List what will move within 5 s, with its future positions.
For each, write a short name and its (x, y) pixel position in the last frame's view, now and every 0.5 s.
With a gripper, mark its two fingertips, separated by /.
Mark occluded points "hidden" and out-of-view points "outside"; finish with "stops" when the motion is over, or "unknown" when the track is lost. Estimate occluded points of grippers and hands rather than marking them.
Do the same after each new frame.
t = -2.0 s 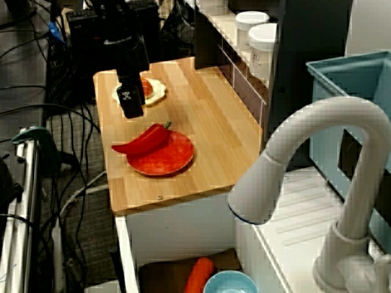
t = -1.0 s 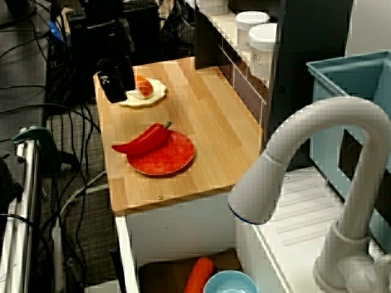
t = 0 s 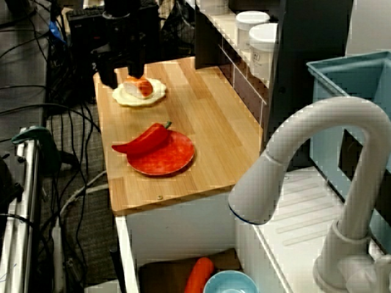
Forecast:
salmon sushi piece: (138, 87) (138, 87) (138, 87) (138, 87) (138, 87) (138, 88) (137, 86) (136, 80) (146, 73) (168, 79) (182, 92)
black robot gripper: (112, 86)/(136, 76) (114, 82)/(137, 71) (117, 77)/(137, 66) (119, 76)/(138, 63) (120, 86)/(139, 72) (123, 92)/(140, 78) (125, 93)/(139, 79) (123, 86)/(137, 72) (132, 81)/(145, 66) (154, 87)/(166, 71) (168, 99)/(180, 83)

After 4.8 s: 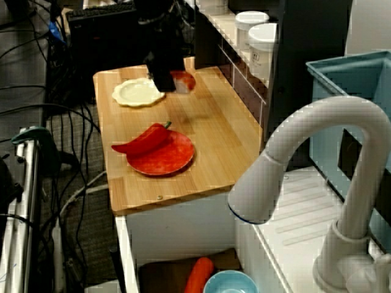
salmon sushi piece: (181, 82) (183, 108) (184, 114) stops
cream scalloped plate: (139, 92) (139, 92) (139, 92) (139, 92) (132, 98) (127, 104) (123, 108) stops
black robot gripper: (167, 91)/(178, 74) (170, 112)/(182, 95) (159, 92)/(168, 84) (155, 80)/(159, 76) (151, 91)/(155, 85) (150, 102)/(155, 93) (153, 112)/(157, 98) (150, 107)/(155, 93) (145, 107)/(151, 95) (134, 119)/(140, 106) (131, 123)/(131, 109)

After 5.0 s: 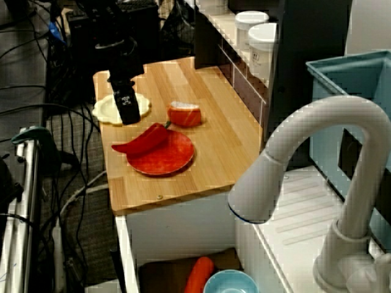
red chili pepper: (145, 140) (145, 140) (145, 140) (145, 140) (144, 139) (140, 135) (131, 122) (124, 112) (128, 112) (133, 113) (133, 121)
red round plate: (161, 153) (161, 153) (161, 153) (160, 152) (158, 152) (153, 153) (143, 147) (136, 142) (139, 142) (140, 142) (137, 146)
black robot gripper: (131, 123)/(131, 109) (137, 129)/(133, 113) (144, 134)/(140, 118) (152, 139)/(146, 123) (154, 143)/(148, 128) (149, 140)/(144, 125) (139, 126)/(134, 113) (132, 116)/(127, 102) (136, 115)/(132, 102) (140, 115)/(138, 102) (138, 126)/(137, 112)

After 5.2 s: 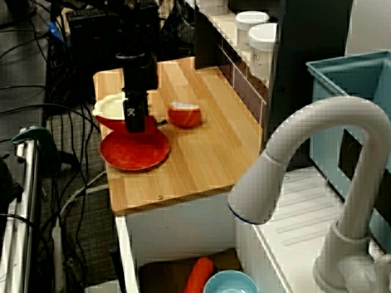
red chili pepper: (132, 125) (138, 138) (139, 141) (139, 141) (138, 142) (138, 142) (138, 142) (139, 142) (137, 140) (130, 108) (124, 85)
black robot gripper: (136, 131)/(137, 117) (137, 135)/(138, 118) (132, 131)/(136, 117) (129, 142)/(133, 125) (134, 143)/(133, 126) (136, 143)/(134, 126) (138, 148)/(135, 129) (142, 149)/(138, 132) (139, 147)/(136, 131) (131, 114)/(129, 100) (125, 92)/(123, 78)

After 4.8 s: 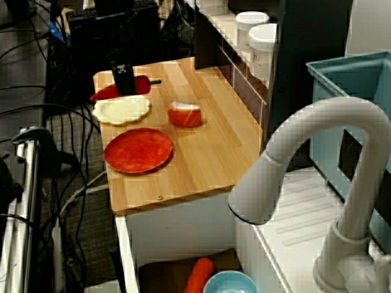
red chili pepper: (126, 88) (121, 82) (116, 90) (112, 97) (114, 100) (117, 103) stops
black robot gripper: (127, 94)/(125, 81) (122, 88)/(120, 75) (117, 95)/(115, 82) (113, 102)/(112, 88) (115, 102)/(115, 90) (118, 99)/(120, 90) (126, 94)/(131, 86) (136, 97)/(143, 86) (145, 103)/(155, 90) (158, 107)/(168, 92) (166, 110)/(177, 94)

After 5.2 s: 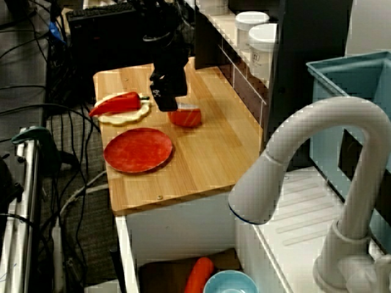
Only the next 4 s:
salmon sushi piece: (185, 115) (185, 115) (185, 115) (185, 114) (183, 111) (178, 108) (161, 109) (149, 119) (138, 129)
black robot gripper: (169, 110)/(180, 95) (174, 110)/(185, 95) (178, 115)/(189, 99) (179, 121)/(189, 103) (176, 119)/(184, 102) (171, 115)/(179, 98) (152, 116)/(163, 100) (140, 126)/(152, 109) (128, 136)/(142, 118)

